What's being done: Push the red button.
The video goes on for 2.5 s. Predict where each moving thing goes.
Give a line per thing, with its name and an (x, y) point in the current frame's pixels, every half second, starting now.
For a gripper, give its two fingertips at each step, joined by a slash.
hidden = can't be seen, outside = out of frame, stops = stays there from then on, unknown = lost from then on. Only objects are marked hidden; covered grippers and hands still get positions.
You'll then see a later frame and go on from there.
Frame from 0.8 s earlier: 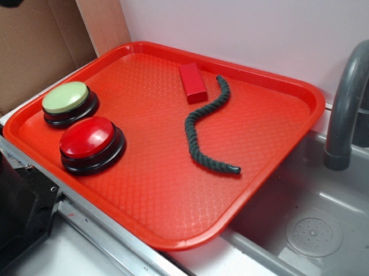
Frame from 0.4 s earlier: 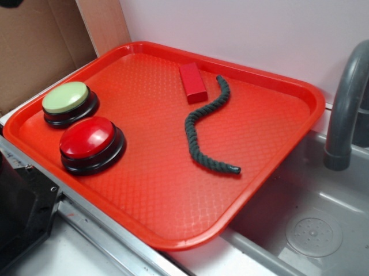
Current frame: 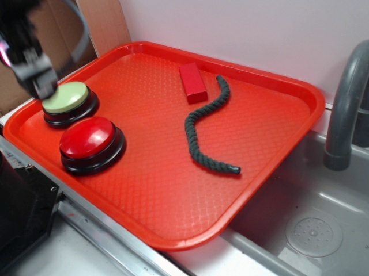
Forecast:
robot's right gripper: (20, 66)/(46, 90) (77, 119)/(93, 148) (102, 120)/(117, 145) (65, 91)/(82, 115) (55, 79)/(73, 100) (47, 67)/(65, 87)

